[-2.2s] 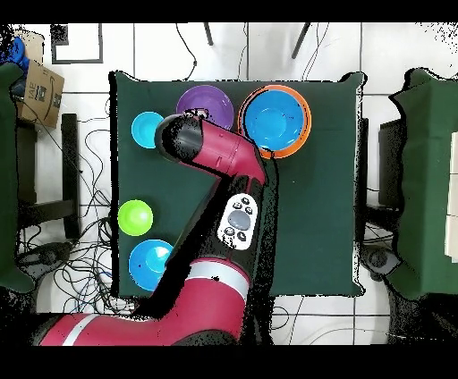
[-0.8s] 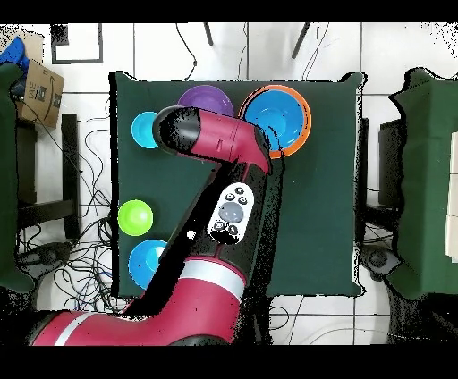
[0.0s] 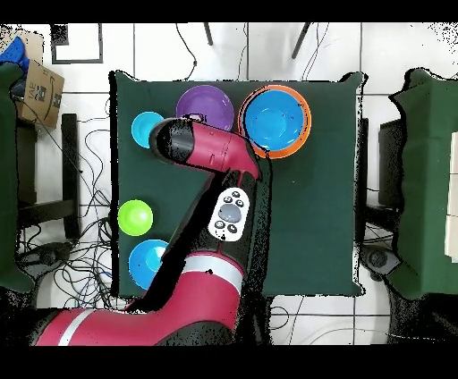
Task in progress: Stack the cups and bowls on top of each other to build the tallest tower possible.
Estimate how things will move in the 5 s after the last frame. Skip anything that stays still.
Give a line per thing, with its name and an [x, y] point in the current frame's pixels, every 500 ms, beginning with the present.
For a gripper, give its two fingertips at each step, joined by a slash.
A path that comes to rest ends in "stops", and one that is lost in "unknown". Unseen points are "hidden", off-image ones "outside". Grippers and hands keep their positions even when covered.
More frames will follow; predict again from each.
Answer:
purple bowl: [205, 114] [205, 114] [205, 114] [205, 114] [205, 113] [205, 112] [206, 112] [206, 112] [206, 111] [206, 108] [206, 104]
gripper: [202, 125]/[205, 139] [200, 124]/[202, 138] [197, 131]/[201, 144] [202, 132]/[205, 145] [205, 131]/[209, 144] [206, 128]/[209, 141] [209, 127]/[212, 140] [211, 126]/[214, 139] [211, 126]/[214, 139] [211, 127]/[214, 139] [212, 125]/[212, 126]

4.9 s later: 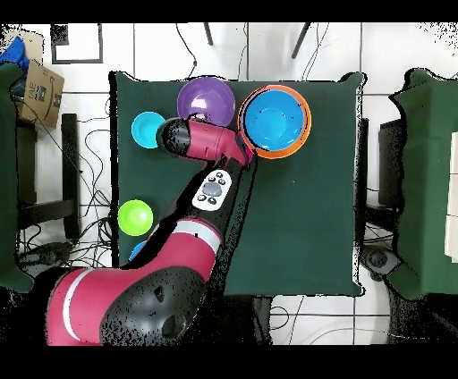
purple bowl: [206, 105] [205, 101] [205, 99] [204, 101] [199, 104] [185, 107] [172, 101] [163, 94] [176, 88] [206, 77] [245, 62]
gripper: [212, 126]/[213, 128] [211, 122]/[211, 123] [211, 121]/[211, 121] [211, 122]/[211, 122] [207, 123]/[207, 123] [195, 127]/[195, 127] [179, 120]/[179, 120] [174, 115]/[174, 115] [190, 122]/[190, 122] [230, 109]/[230, 109] [271, 92]/[271, 92]

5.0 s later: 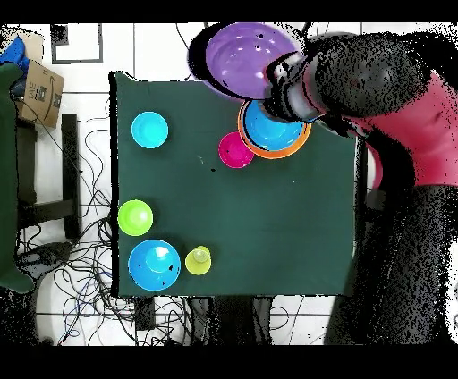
purple bowl: [249, 61] [272, 61] [288, 62] [285, 73] [273, 83] [266, 81] [262, 75] [260, 77] [258, 84] [257, 90] [259, 95]
gripper: [282, 89]/[282, 89] [305, 87]/[305, 87] [317, 85]/[317, 85] [310, 96]/[310, 96] [299, 101]/[299, 101] [295, 96]/[295, 96] [293, 90]/[293, 90] [289, 94]/[289, 94] [287, 99]/[287, 99] [284, 108]/[284, 108] [287, 111]/[287, 111]

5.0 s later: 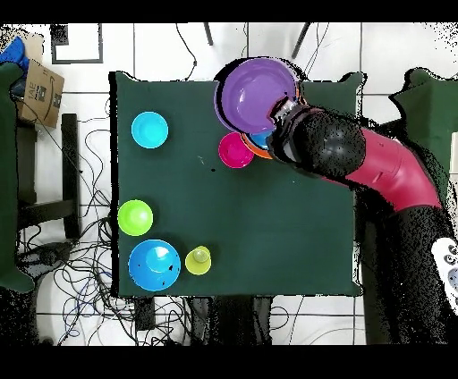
purple bowl: [259, 95] [262, 104] [267, 106] [272, 101] [275, 100] [278, 99] [278, 100] [274, 108] [273, 114] stops
gripper: [287, 111]/[287, 111] [288, 119]/[288, 119] [290, 124]/[290, 124] [293, 120]/[293, 120] [296, 119]/[296, 119] [298, 120]/[298, 120] [298, 120]/[298, 120] [297, 125]/[297, 125] [300, 129]/[300, 129] [304, 128]/[304, 128] [305, 128]/[305, 128]

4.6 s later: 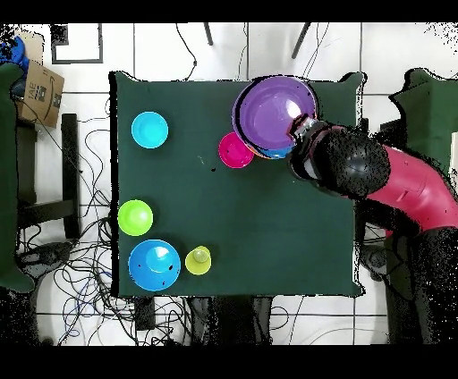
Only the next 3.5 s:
purple bowl: [276, 113] [276, 114] [276, 115] [276, 116] [273, 118] [271, 121] [270, 123] [272, 131]
gripper: [305, 128]/[305, 128] [305, 128]/[305, 128] [304, 129]/[304, 129] [304, 130]/[304, 130] [301, 132]/[301, 132] [298, 136]/[298, 136] [298, 137]/[298, 137] [295, 136]/[300, 140]

